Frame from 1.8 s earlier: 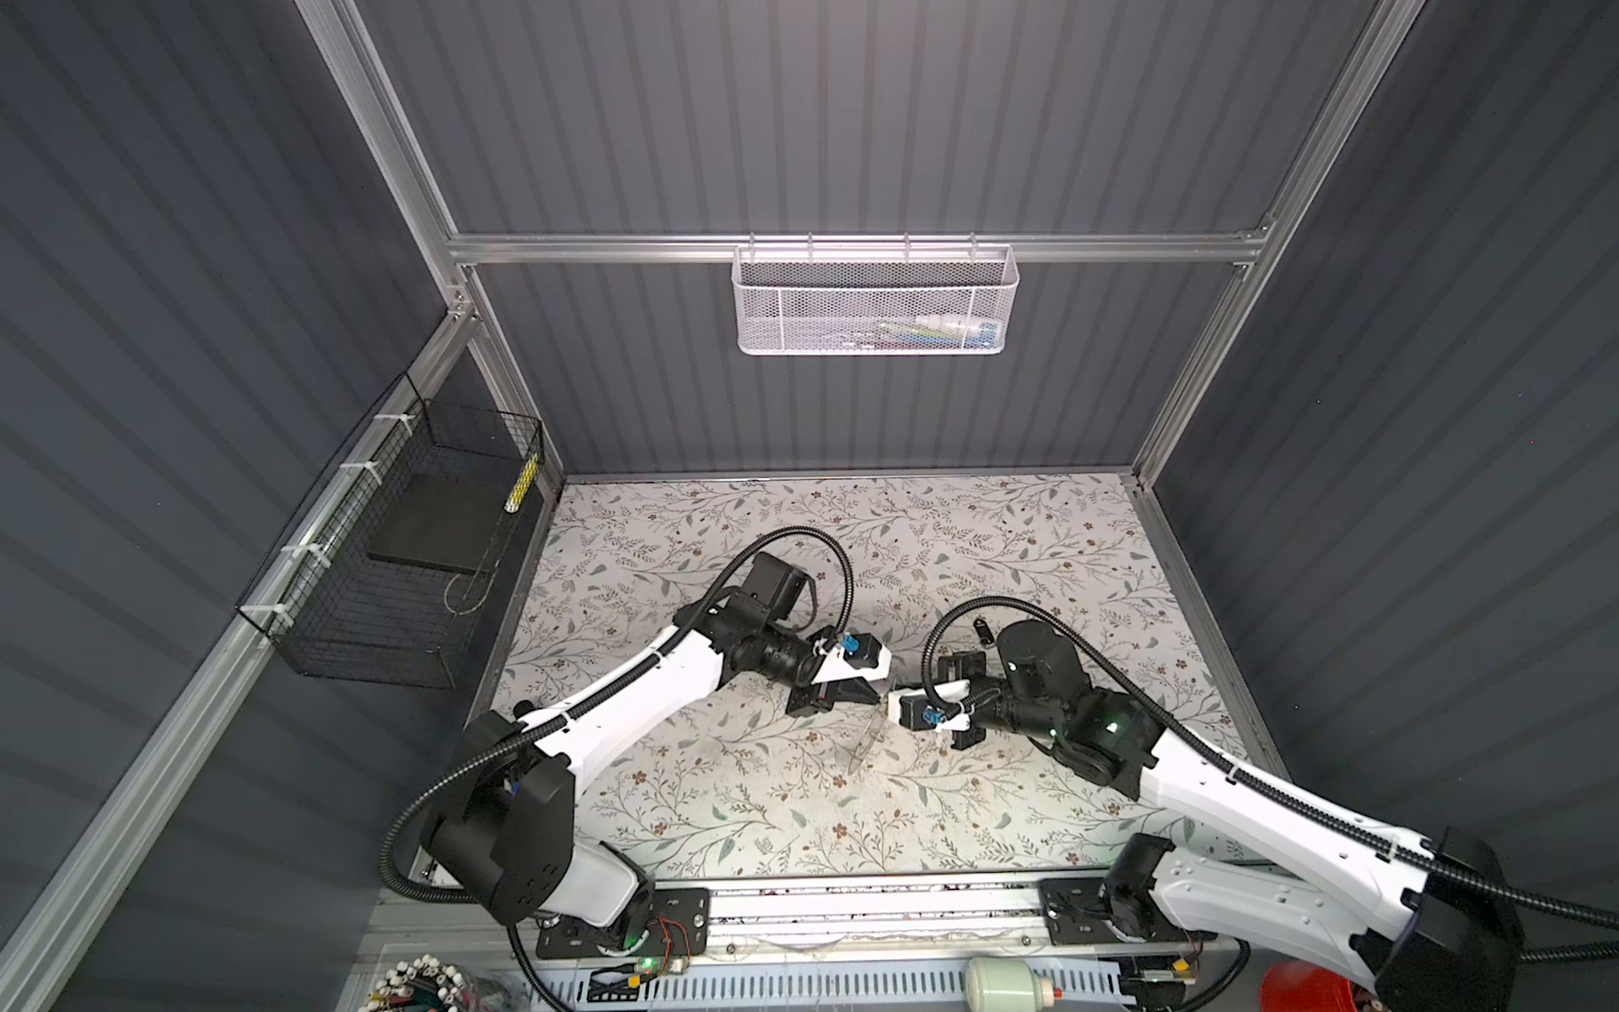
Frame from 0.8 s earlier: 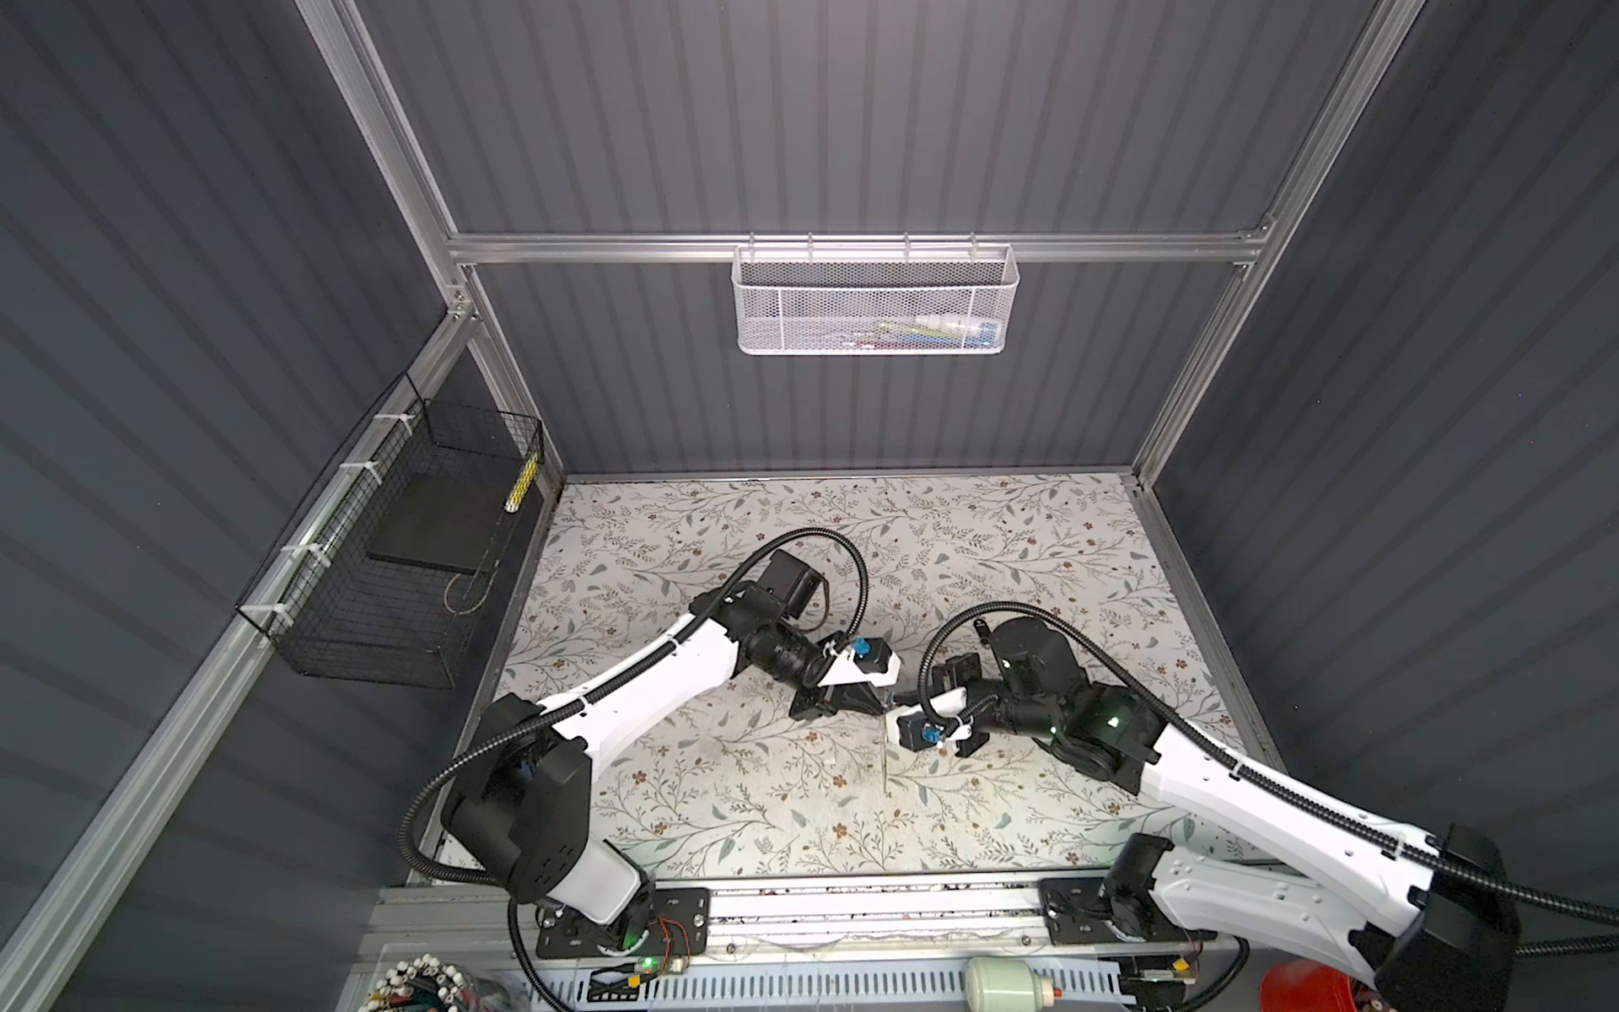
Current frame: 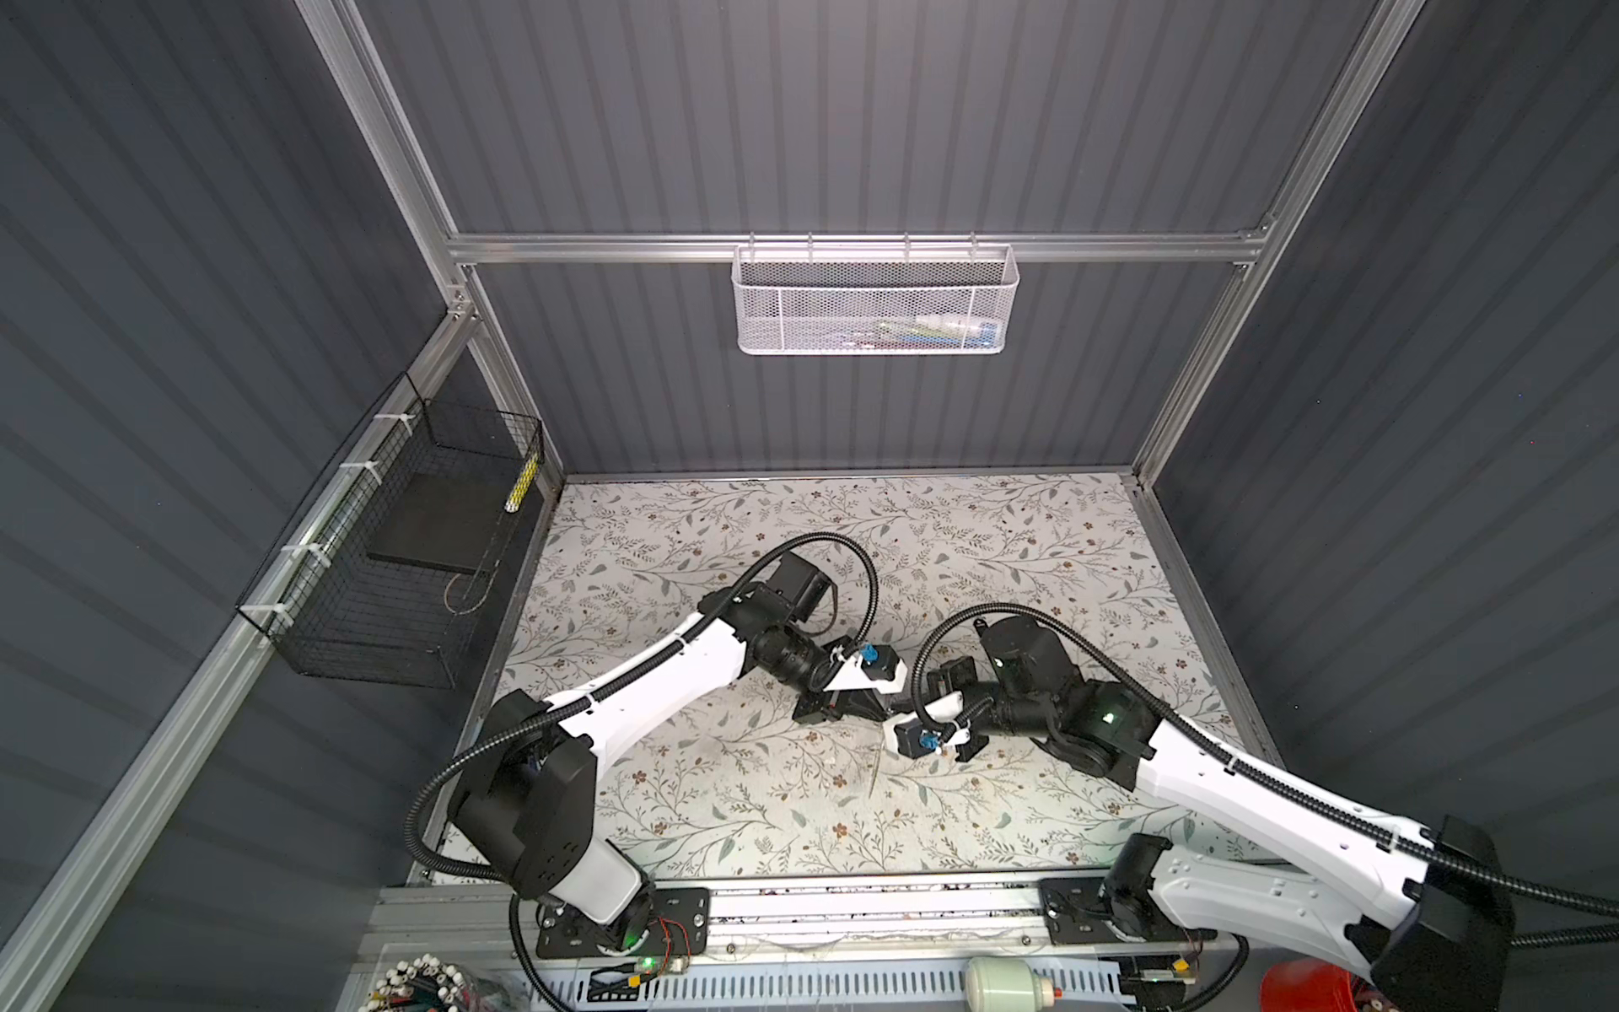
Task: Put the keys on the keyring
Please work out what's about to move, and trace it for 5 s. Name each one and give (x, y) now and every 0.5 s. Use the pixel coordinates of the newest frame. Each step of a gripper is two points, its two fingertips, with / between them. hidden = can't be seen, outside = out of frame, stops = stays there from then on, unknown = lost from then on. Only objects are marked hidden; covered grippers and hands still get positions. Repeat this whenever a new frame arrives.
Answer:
flat metal ring with keyrings: (880, 751) (883, 751) (885, 749) (884, 723) (883, 698) (887, 687) (881, 681) (872, 678) (885, 671) (875, 664) (886, 658)
blue-headed key: hidden hidden hidden hidden (891, 665) (896, 658) (896, 652) (893, 648) (897, 637) stops
robot's left gripper: (882, 717)/(882, 717) (882, 709)/(882, 710) (880, 707)/(880, 708) (879, 698)/(879, 698) (877, 658)/(877, 658) (883, 646)/(883, 647) (881, 648)/(881, 648) (882, 643)/(882, 643) (884, 632)/(884, 633) stops
robot's right gripper: (895, 706)/(895, 706) (894, 703)/(894, 702) (896, 703)/(896, 702) (903, 699)/(903, 698) (898, 688)/(901, 668) (919, 685)/(933, 655) (900, 658)/(918, 628) (884, 646)/(905, 618) (883, 632)/(900, 613) stops

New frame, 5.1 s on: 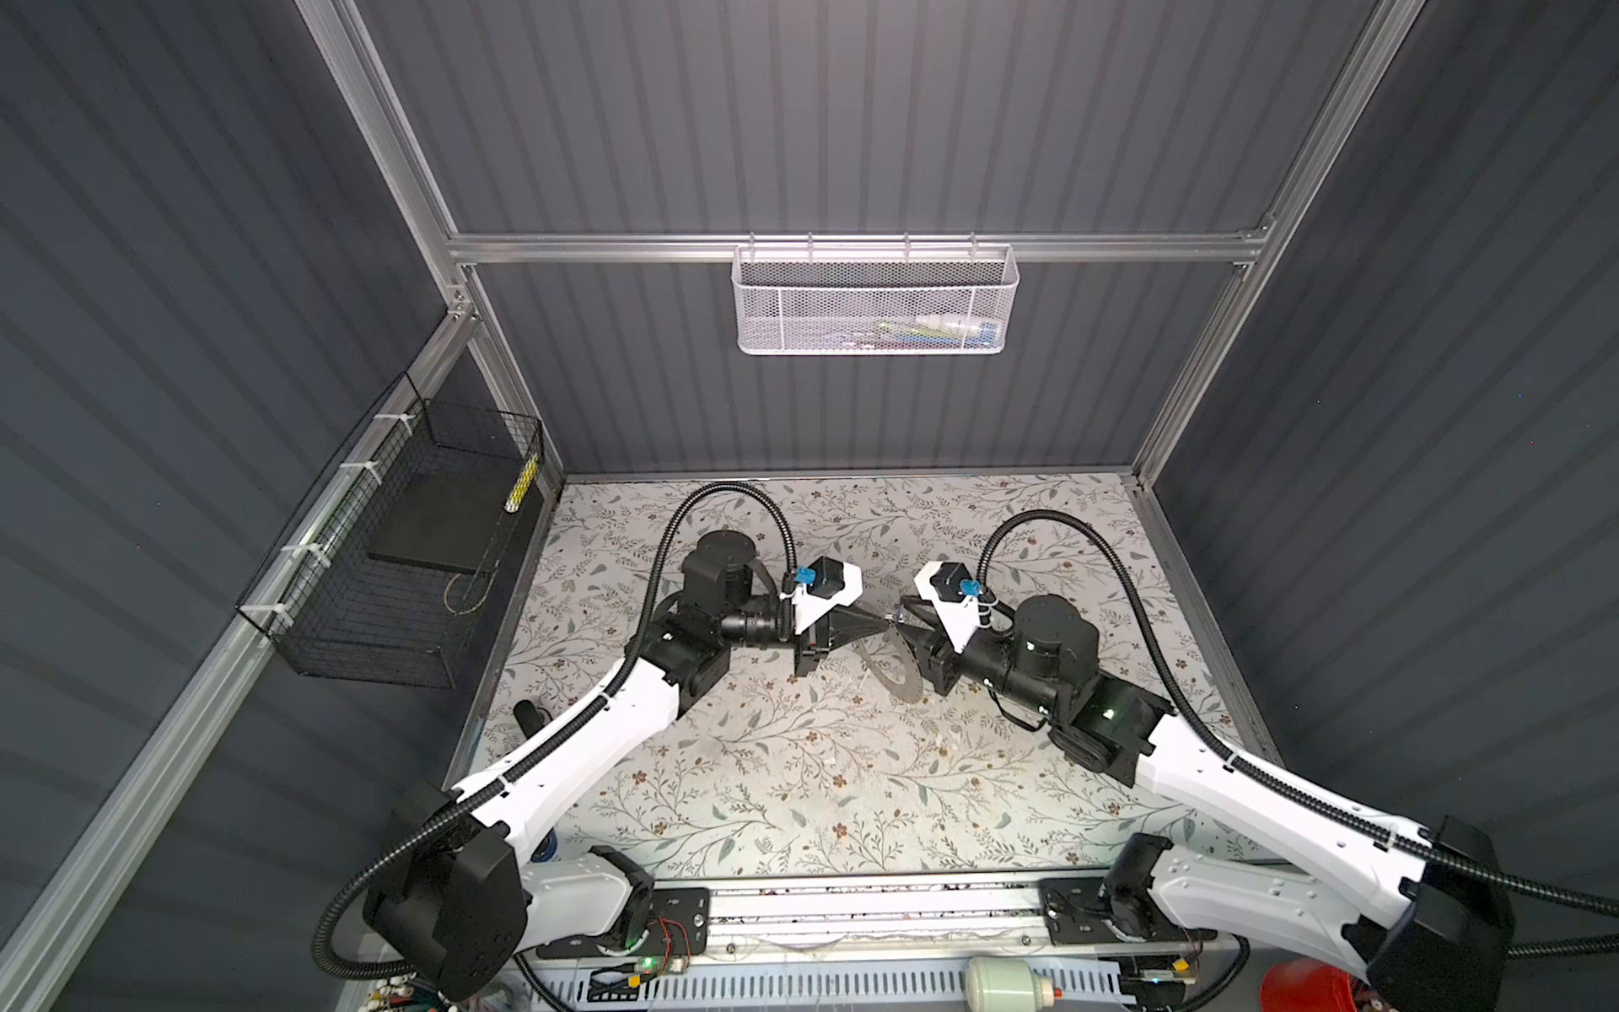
flat metal ring with keyrings: (888, 658) (894, 655) (899, 645) (902, 656) (901, 664) (892, 655) (895, 648) (901, 640) (888, 625) (889, 663) (896, 684)
robot's right gripper: (883, 622)/(900, 601) (883, 622)/(893, 610) (925, 646)/(935, 629) (923, 643)/(927, 632) (918, 632)/(924, 619) (912, 625)/(912, 624) (912, 618)/(912, 618) (899, 602)/(901, 599) (933, 635)/(946, 615) (914, 652)/(922, 633) (903, 651)/(910, 633)

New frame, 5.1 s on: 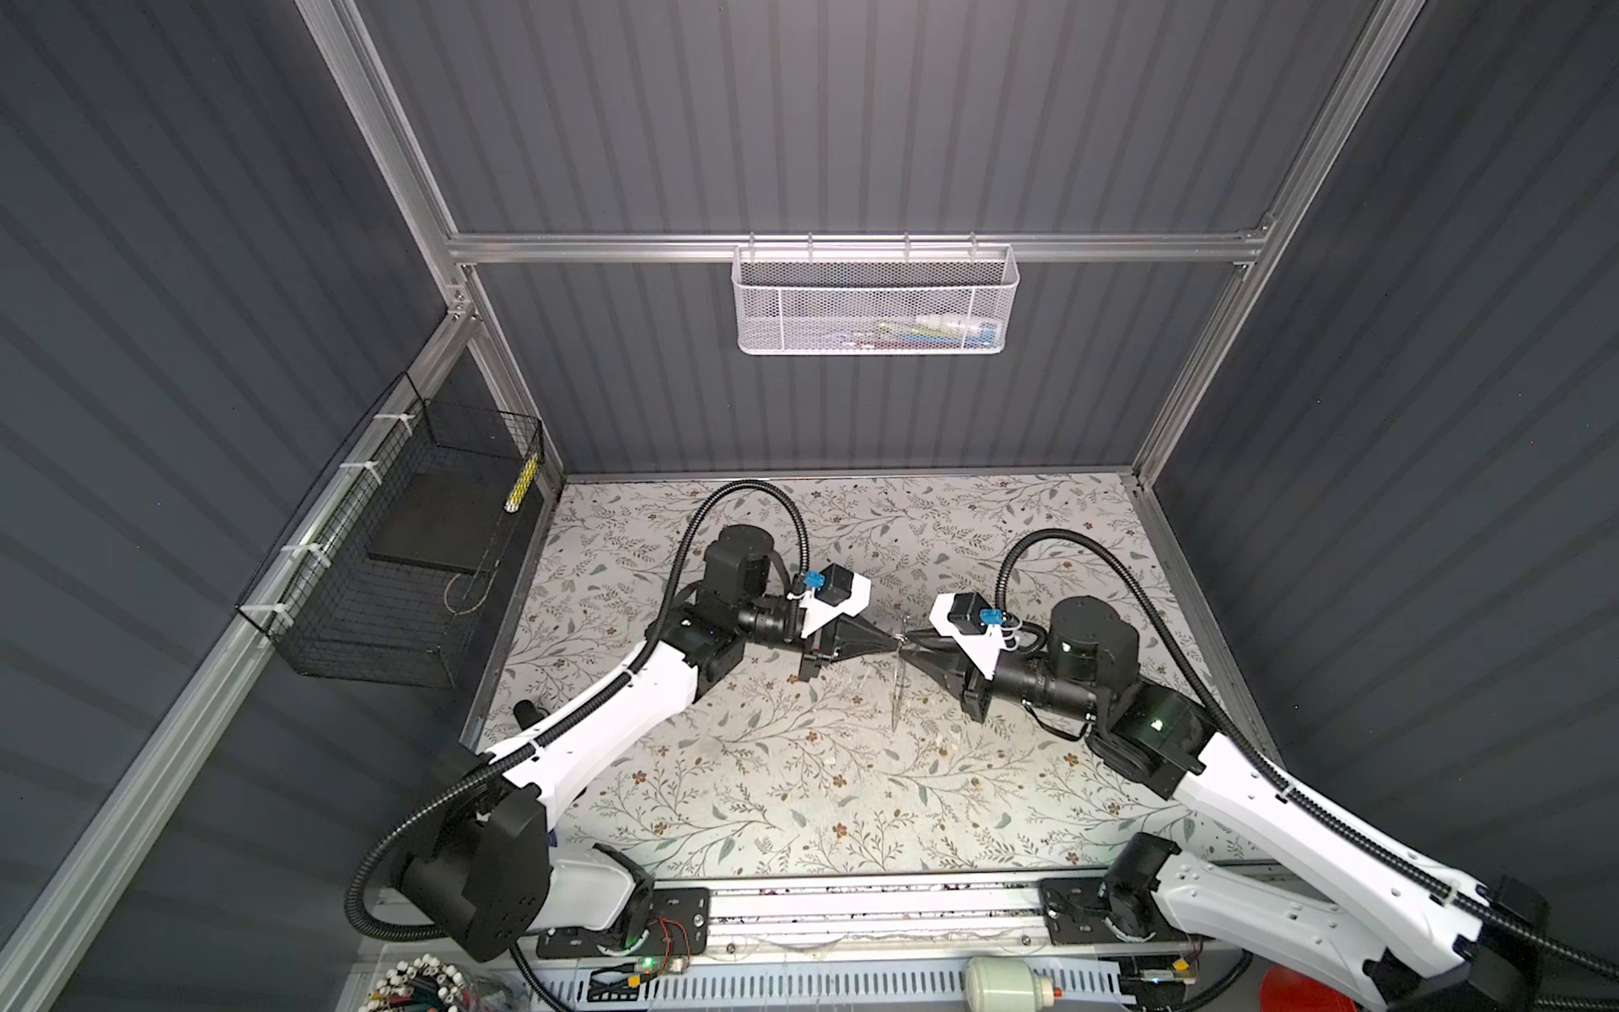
robot's right gripper: (902, 651)/(908, 636) (902, 648)/(905, 638) (903, 645)/(904, 645) (905, 655)/(905, 655) (903, 666)/(903, 666) (903, 669)/(903, 669) (901, 664)/(901, 663) (901, 665)/(901, 665) (902, 670)/(902, 669) (912, 677)/(919, 651) (919, 686)/(933, 649)

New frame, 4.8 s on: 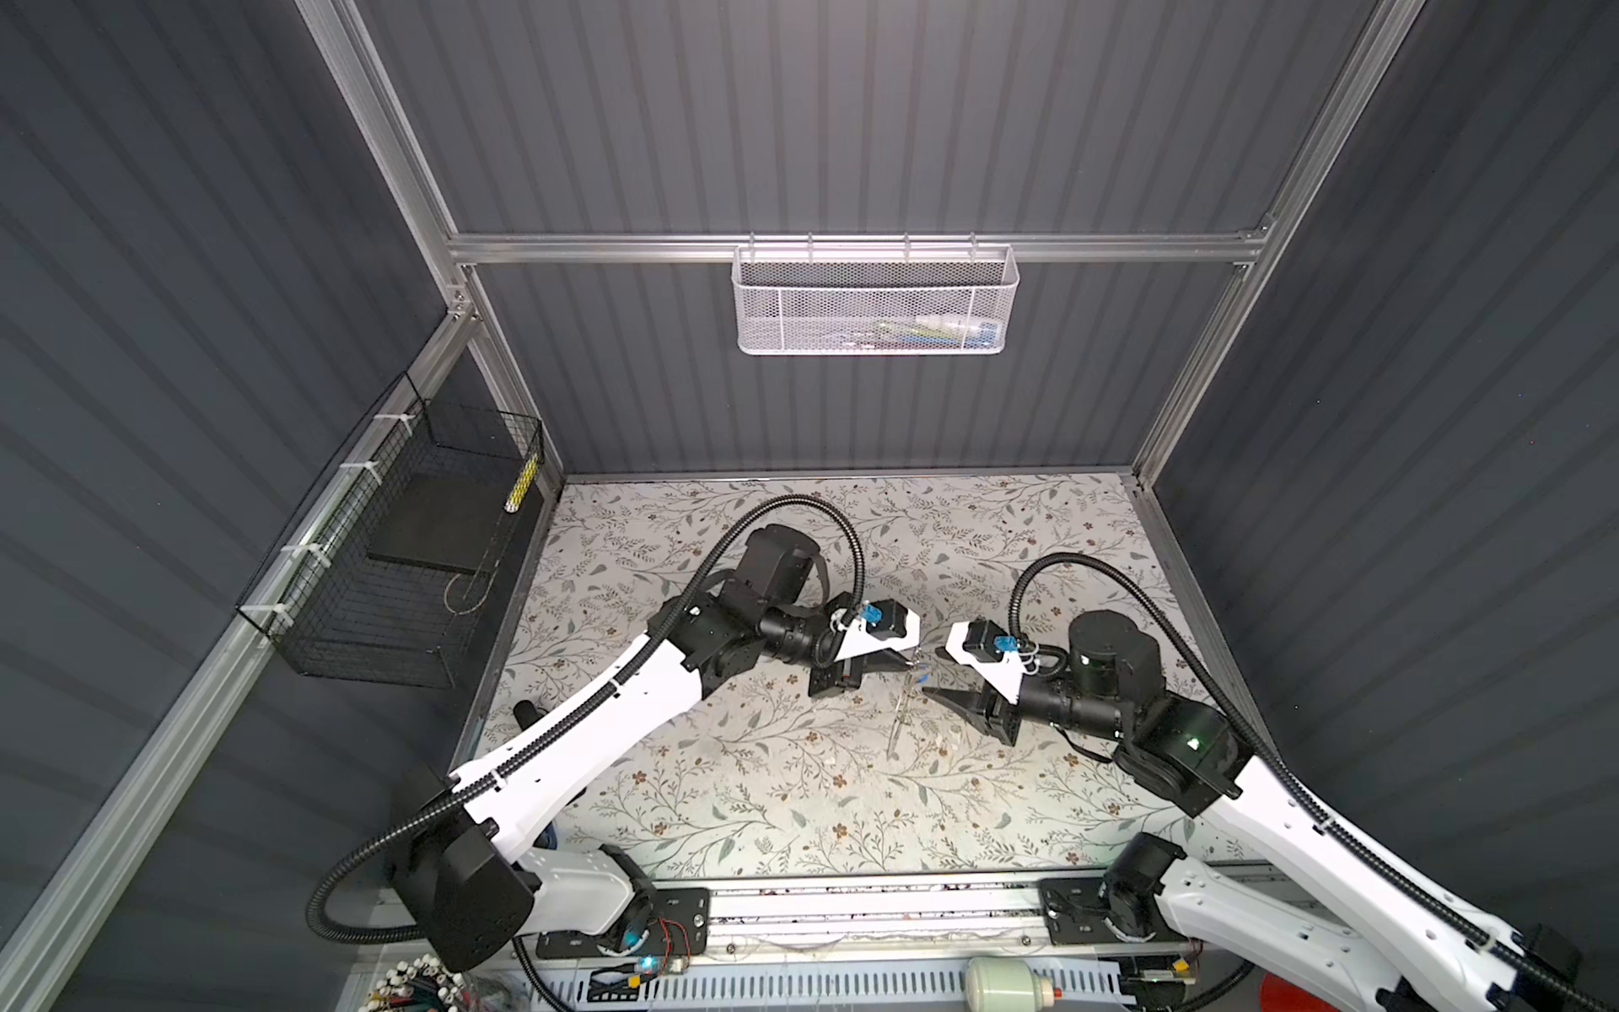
flat metal ring with keyrings: (901, 703) (898, 688) (911, 678) (911, 669) (909, 647) (912, 637) (906, 658) (906, 684) stops
blue-headed key: (921, 673) (918, 658) (918, 648) (918, 638) (921, 617) (921, 609) (911, 631) (915, 658) stops
robot's left gripper: (905, 664)/(905, 665) (906, 648)/(906, 649) (910, 639)/(910, 639) (911, 623)/(911, 623) (913, 600)/(913, 600) (914, 587)/(914, 588) (908, 618)/(908, 618) (906, 639)/(906, 640) stops
robot's right gripper: (925, 687)/(937, 652) (908, 666)/(923, 631) (909, 655)/(913, 644) (921, 647)/(922, 645) (915, 627)/(915, 625) (914, 617)/(923, 604) (947, 658)/(956, 633) (931, 654)/(936, 639) (919, 653)/(923, 638) stops

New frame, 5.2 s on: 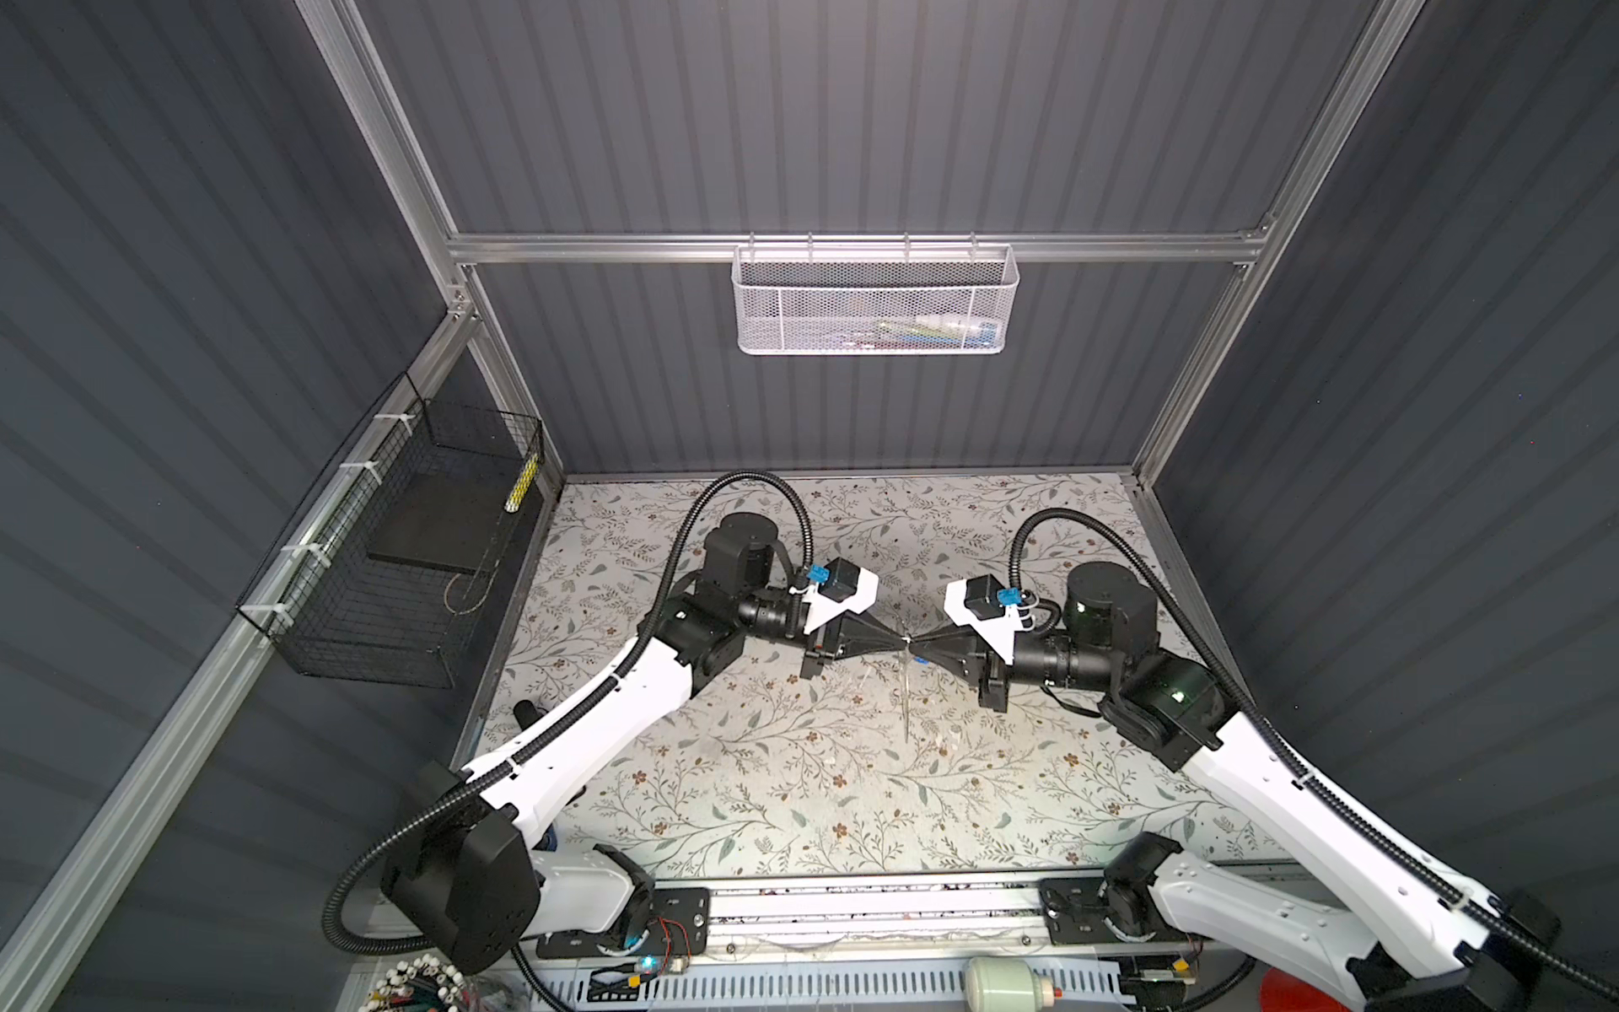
flat metal ring with keyrings: (906, 691) (911, 693) (913, 693) (920, 693) (921, 693) (920, 693) (911, 689) (900, 683) (911, 685) (911, 670) (903, 658)
blue-headed key: (916, 663) (921, 668) (931, 681) (934, 684) (934, 683) (932, 682) (922, 672) (915, 655) (926, 650) (926, 638) (923, 630)
robot's left gripper: (905, 645)/(905, 646) (902, 623)/(900, 650) (910, 641)/(907, 665) (924, 654)/(921, 676) (919, 661)/(918, 669) (922, 666)/(922, 667) (922, 669)/(922, 670) (920, 643)/(920, 644) (925, 640)/(925, 640) (923, 622)/(923, 622) (922, 613)/(922, 613)
robot's right gripper: (911, 645)/(912, 642) (916, 651)/(916, 651) (926, 667)/(926, 667) (925, 671)/(925, 670) (925, 671)/(925, 670) (927, 672)/(927, 671) (940, 673)/(948, 649) (934, 666)/(948, 635) (926, 658)/(931, 643) (935, 640)/(936, 639) (924, 638)/(925, 637)

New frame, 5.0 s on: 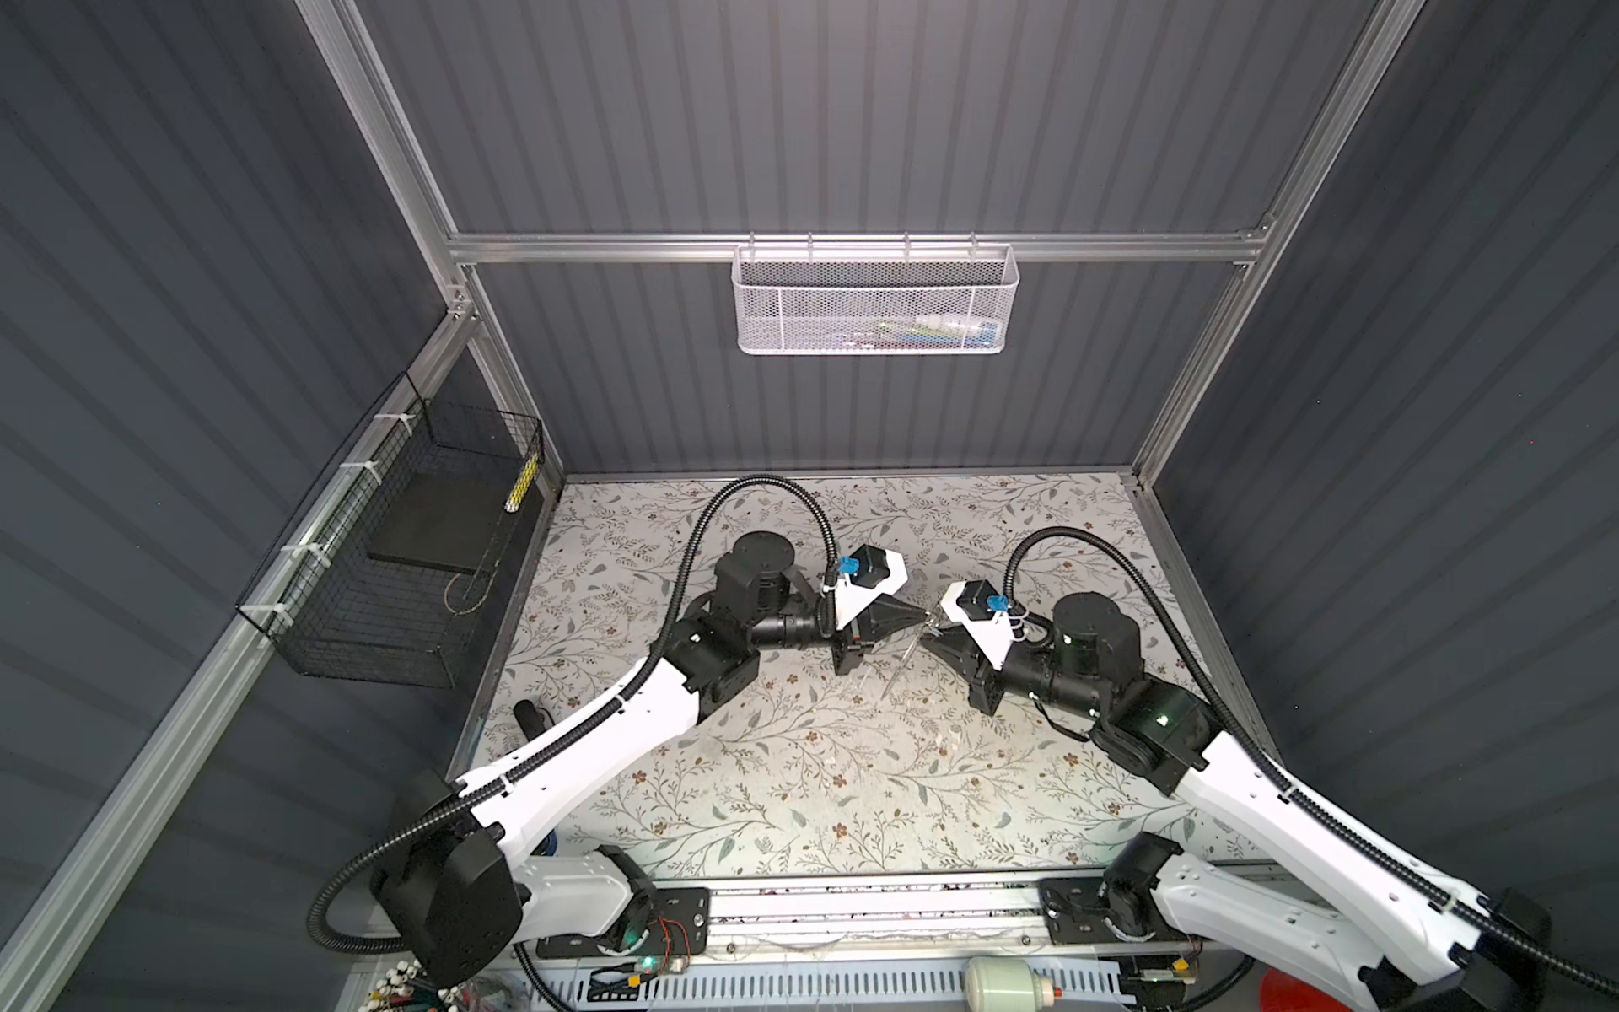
flat metal ring with keyrings: (903, 658) (901, 648) (896, 664) (927, 651) (884, 619) (845, 630) (851, 639) (873, 650) stops
blue-headed key: (923, 630) (921, 623) (914, 634) (922, 634) (915, 629) (861, 615) (898, 637) (935, 671) stops
robot's left gripper: (922, 613)/(922, 613) (923, 606)/(923, 607) (914, 618)/(914, 619) (910, 628)/(910, 628) (883, 594)/(896, 635) (757, 567)/(805, 595) (736, 583)/(795, 606) (764, 576)/(820, 598) (773, 564)/(832, 581) (748, 578)/(811, 586) (754, 583)/(815, 592)
robot's right gripper: (924, 638)/(925, 637) (914, 635)/(914, 634) (932, 636)/(933, 635) (928, 630)/(929, 628) (921, 629)/(922, 627) (849, 617)/(849, 616) (892, 650)/(893, 649) (938, 678)/(939, 677) (950, 634)/(981, 609) (935, 606)/(988, 595) (889, 611)/(935, 597)

